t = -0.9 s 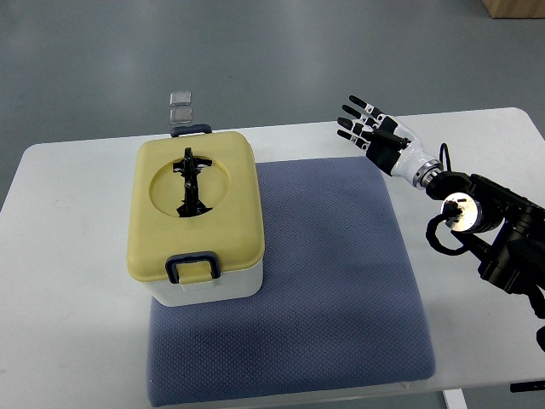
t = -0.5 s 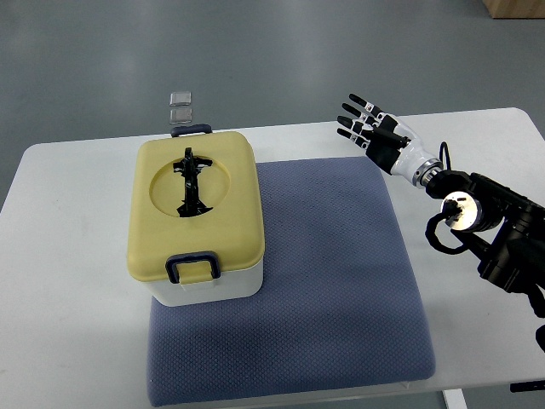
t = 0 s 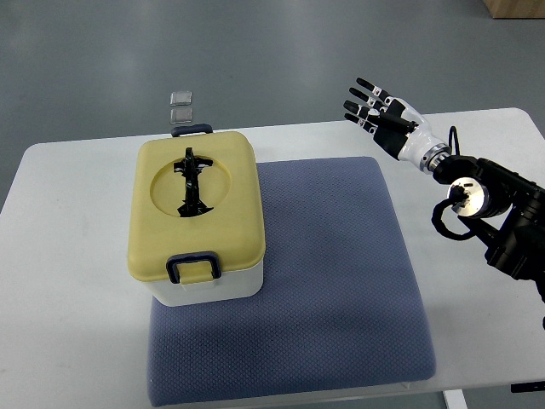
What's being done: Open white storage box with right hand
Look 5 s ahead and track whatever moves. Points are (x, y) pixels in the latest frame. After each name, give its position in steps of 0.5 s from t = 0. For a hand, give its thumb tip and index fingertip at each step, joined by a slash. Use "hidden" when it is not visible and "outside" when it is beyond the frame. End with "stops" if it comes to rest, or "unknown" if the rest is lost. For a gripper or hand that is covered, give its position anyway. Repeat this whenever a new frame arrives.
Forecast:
yellow box lid with black handle: (196, 204) (196, 204) (196, 204) (196, 204) (196, 204) (196, 204) (196, 204) (196, 204) (192, 204) (175, 203) (245, 125)
white and black robot hand: (359, 113)/(345, 116) (345, 94)/(350, 75) (307, 112)/(276, 62) (251, 152)/(173, 113) (222, 173)/(134, 159) (221, 181)/(138, 170) (217, 183)/(149, 176) (208, 182)/(161, 184) (196, 179)/(172, 186) (181, 167)/(153, 172) (258, 82)/(233, 85)

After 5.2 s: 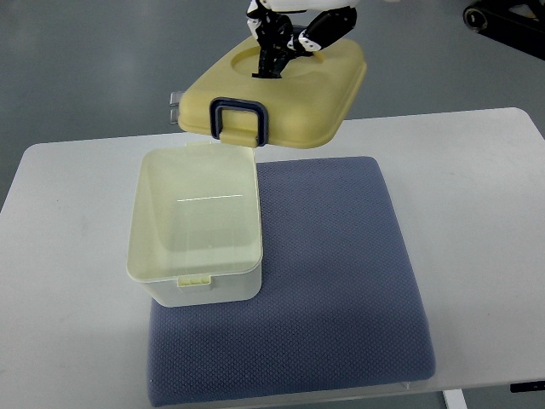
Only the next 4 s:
yellow box lid with black handle: (275, 92) (389, 112) (377, 183) (359, 214) (353, 222) stops
white and black robot hand: (291, 46)/(267, 49) (414, 77)/(395, 77) (404, 154)/(382, 160) (381, 189)/(363, 189) (374, 202)/(344, 194) (376, 199)/(326, 152) (385, 148)/(348, 97) (358, 77)/(358, 71) (354, 87)/(347, 109)

